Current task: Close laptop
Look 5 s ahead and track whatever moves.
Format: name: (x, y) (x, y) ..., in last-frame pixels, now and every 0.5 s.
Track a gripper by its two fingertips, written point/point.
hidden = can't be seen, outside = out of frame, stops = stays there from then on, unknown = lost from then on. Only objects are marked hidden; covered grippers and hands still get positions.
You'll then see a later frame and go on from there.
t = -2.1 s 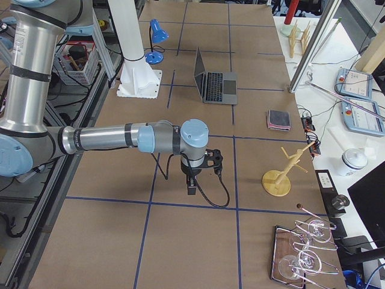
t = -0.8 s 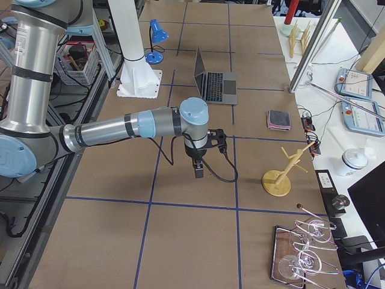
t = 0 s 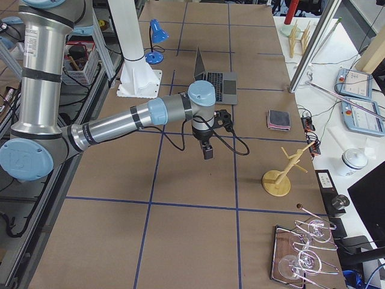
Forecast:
robot's left gripper: (220, 1)/(215, 5) (217, 11)/(212, 13) (212, 20)/(209, 22) (206, 27)/(203, 28) (198, 39)/(195, 41) (192, 48)/(190, 49) (191, 54)/(190, 55) (188, 57)/(188, 57) stops
robot's right gripper: (200, 141)/(207, 158) (195, 132)/(202, 148) (192, 113)/(197, 129) (184, 99)/(186, 114) (178, 90)/(179, 104) (177, 82)/(178, 94) (179, 78)/(179, 83) (180, 79)/(180, 79) (182, 80)/(182, 80) (189, 79)/(189, 79) (192, 79)/(192, 79)

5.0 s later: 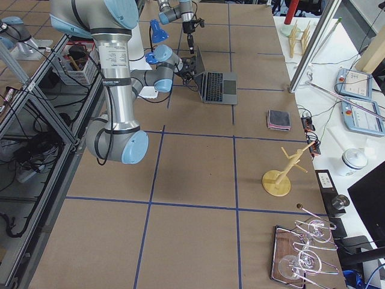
robot's left gripper: (191, 57)/(191, 57) (194, 56)/(194, 56) (199, 54)/(199, 54) (203, 53)/(203, 53) (207, 53)/(207, 53) (211, 55)/(211, 55) (214, 59)/(214, 59) (217, 64)/(217, 64) (222, 71)/(222, 71) (222, 74)/(222, 74) (221, 71)/(222, 74)
robot's right gripper: (192, 79)/(192, 79) (194, 79)/(194, 79) (196, 79)/(196, 79) (199, 81)/(199, 81) (203, 81)/(203, 81) (208, 79)/(208, 79) (217, 79)/(217, 79) (224, 83)/(224, 83) (228, 91)/(228, 91) (229, 95)/(228, 97) (224, 91)/(222, 102)

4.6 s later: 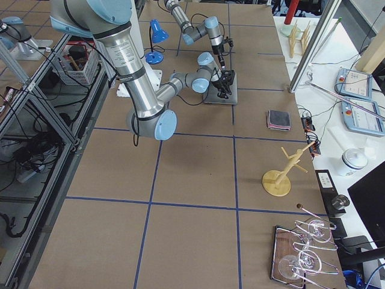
robot's left gripper: (222, 74)/(222, 74) (220, 69)/(221, 72) (218, 50)/(217, 57) (221, 25)/(217, 31) (221, 3)/(218, 9) (210, 3)/(208, 7) (209, 3)/(207, 7) stops
robot's right gripper: (228, 95)/(227, 98) (224, 90)/(222, 101) (220, 94)/(222, 105) (221, 116)/(226, 129) (213, 154)/(220, 171) (201, 177)/(204, 197) (200, 178)/(203, 199) (199, 178)/(202, 199) (199, 178)/(202, 199) (199, 179)/(202, 200) (200, 184)/(202, 205)

